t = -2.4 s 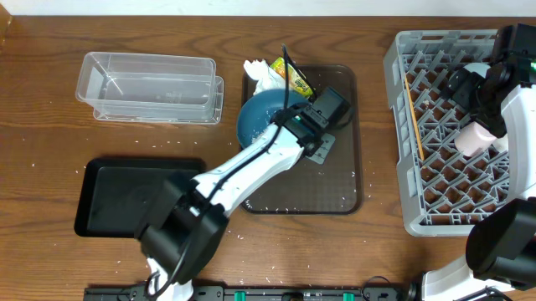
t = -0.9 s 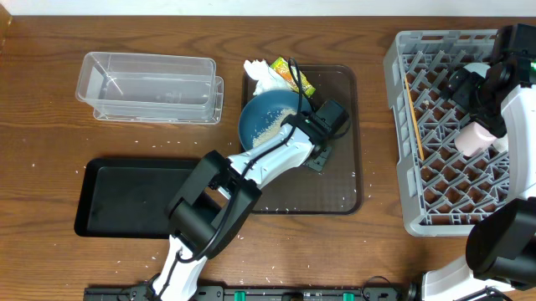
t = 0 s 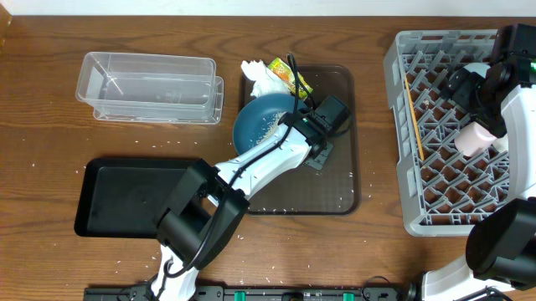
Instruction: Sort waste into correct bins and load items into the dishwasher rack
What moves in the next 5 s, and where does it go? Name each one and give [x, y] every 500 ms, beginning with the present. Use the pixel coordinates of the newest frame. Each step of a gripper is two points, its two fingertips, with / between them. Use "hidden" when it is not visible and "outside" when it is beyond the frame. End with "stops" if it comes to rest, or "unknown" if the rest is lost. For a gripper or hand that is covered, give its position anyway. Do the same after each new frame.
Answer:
blue bowl: [273, 131] [258, 134] [237, 136] [216, 141] [195, 153] [182, 159] [176, 166] [161, 166] [144, 167] [136, 166] [149, 162]
white rice: [280, 134] [265, 141] [243, 151] [220, 159] [190, 168] [174, 172] [165, 190] [164, 199] stops
left gripper: [303, 117]/[310, 112] [286, 117]/[293, 112] [263, 116]/[269, 111] [238, 118]/[245, 113] [212, 126]/[220, 121] [189, 126]/[197, 122] [172, 134]/[179, 129] [145, 137]/[151, 131] [119, 139]/[124, 133] [109, 141]/[114, 135] [131, 141]/[137, 135]

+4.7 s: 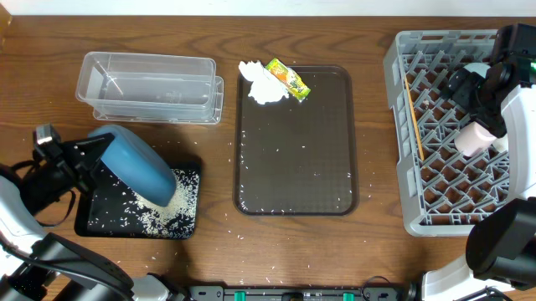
blue bowl: [134, 166] [157, 160] [214, 146] [273, 133] [278, 136] [280, 143] stops
left gripper: [108, 140]/[113, 135] [143, 142]/[149, 136] [217, 130]/[224, 125] [294, 117]/[301, 112] [304, 125]/[314, 119] [285, 135]/[305, 124] [188, 130]/[205, 117] [127, 150]/[139, 134] [120, 153]/[131, 136] stops
right gripper: [447, 94]/[461, 76] [447, 94]/[461, 76] [447, 94]/[461, 76] [447, 94]/[461, 76] [447, 94]/[461, 76] [447, 94]/[461, 76] [446, 94]/[460, 76] [397, 89]/[409, 70] [293, 130]/[291, 107] [251, 148]/[259, 130] [237, 154]/[254, 142]

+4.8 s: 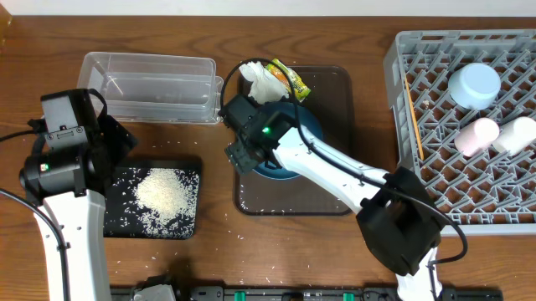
blue bowl: [281, 140] [281, 140] [280, 141] [280, 142] [357, 120] [453, 93] [530, 73] hidden [532, 62] [532, 74] [532, 78]
right gripper: [237, 153]/[255, 140] [236, 155]/[254, 145] [238, 155]/[250, 149] [240, 151]/[247, 147] [324, 116]/[330, 112] [428, 74]/[434, 70] [515, 46]/[521, 42] outside outside outside outside

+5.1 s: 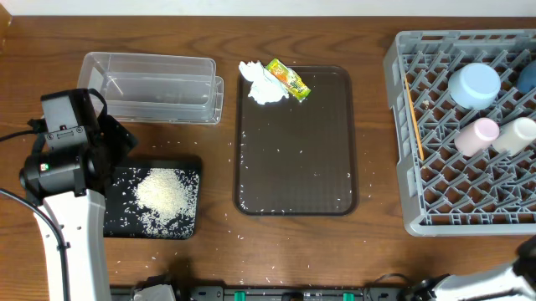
blue bowl: [532, 79] [532, 79] [532, 79] [532, 81] [532, 95] [533, 104] [533, 104] [533, 104] [533, 104] hidden [533, 104]
right gripper: outside outside outside outside outside outside [328, 44]/[327, 21] [314, 50]/[317, 28] [290, 59]/[300, 40] [420, 36]/[426, 14] [500, 44]/[512, 21]

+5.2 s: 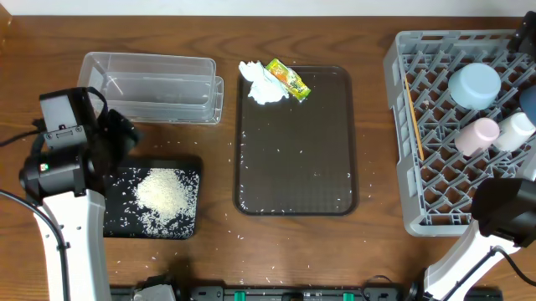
crumpled white napkin: [263, 82] [263, 82] [263, 82] [263, 82] [263, 82] [264, 89] [253, 52] [193, 82] [164, 92] stops
left gripper: [126, 145]/[132, 127] [202, 94]/[197, 70] [236, 87]/[222, 69] [271, 80]/[246, 67] [275, 89]/[252, 79] [266, 87]/[260, 84] [253, 48]/[247, 45] [197, 65]/[178, 61] [222, 61]/[199, 53] [280, 66]/[258, 64] [297, 77]/[277, 81]

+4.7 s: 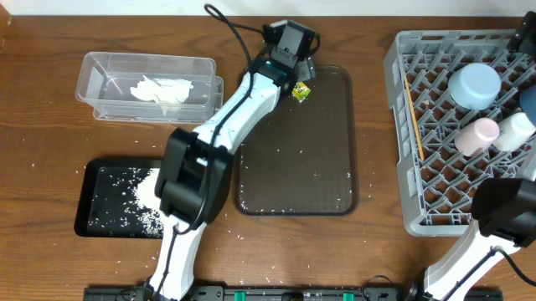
yellow-green snack wrapper: [287, 79] [287, 79] [288, 82] [277, 78] [205, 68] [182, 83] [180, 88] stops
left gripper: [297, 74]/[276, 77] [296, 79]/[278, 84] [288, 81]/[283, 84] [278, 76]/[273, 80] [203, 64]/[197, 67] [174, 71]/[157, 94] [147, 108]/[127, 139] [151, 173]/[131, 201] [163, 185]/[147, 212] [191, 176]/[189, 201] [199, 198]/[197, 220]

